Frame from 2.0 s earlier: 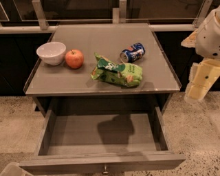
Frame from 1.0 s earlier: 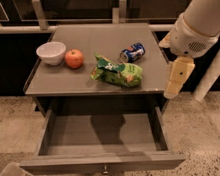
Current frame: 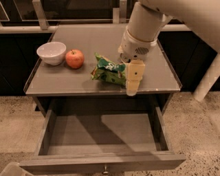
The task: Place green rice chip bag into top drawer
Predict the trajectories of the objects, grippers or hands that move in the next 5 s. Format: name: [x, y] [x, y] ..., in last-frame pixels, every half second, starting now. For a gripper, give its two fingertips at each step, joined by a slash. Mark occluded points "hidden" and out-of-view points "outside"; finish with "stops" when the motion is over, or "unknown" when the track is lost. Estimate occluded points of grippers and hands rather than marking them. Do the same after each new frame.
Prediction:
green rice chip bag: [117, 72] [117, 72] [117, 72] [114, 71] [112, 70] [112, 71] [112, 71] [112, 72] [106, 48] [97, 21] [94, 10]
robot gripper with tan fingers: [131, 94]/[119, 50] [131, 96]/[119, 54] [129, 99]/[117, 61] [123, 99]/[113, 62] [119, 98]/[111, 63] [117, 93]/[111, 64] [117, 93]/[111, 64] [116, 87]/[112, 64] [108, 59]/[107, 44] [100, 31]/[100, 19] [94, 19]/[95, 9]

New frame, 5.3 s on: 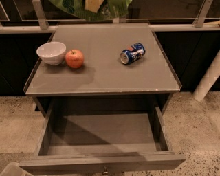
green rice chip bag: [91, 2] [104, 2] [116, 3] [123, 8] [122, 14] [126, 11] [128, 14] [128, 19] [129, 21] [131, 16] [139, 1]
robot gripper with tan fingers: [91, 11]/[92, 2] [101, 12]/[103, 2] [111, 13]/[113, 3] [119, 20]/[120, 9] [119, 26]/[120, 15] [124, 23]/[126, 12] [127, 26]/[129, 15] [129, 33]/[131, 21] [129, 35]/[131, 23] [130, 29]/[132, 18] [133, 11]/[136, 1]

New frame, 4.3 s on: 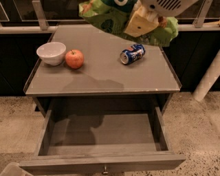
green rice chip bag: [129, 21] [136, 6] [136, 26] [134, 58] [132, 78] [128, 86] [125, 107] [126, 115] [120, 122] [115, 129] [114, 130]
robot gripper with tan fingers: [129, 35]/[131, 23] [132, 17]/[135, 6] [134, 38]/[135, 26] [133, 71]/[134, 58] [130, 91]/[131, 78] [127, 99]/[128, 86] [123, 118]/[124, 107] [124, 126]/[126, 114] [119, 132]/[120, 120] [113, 138]/[115, 126] [112, 139]/[114, 127]

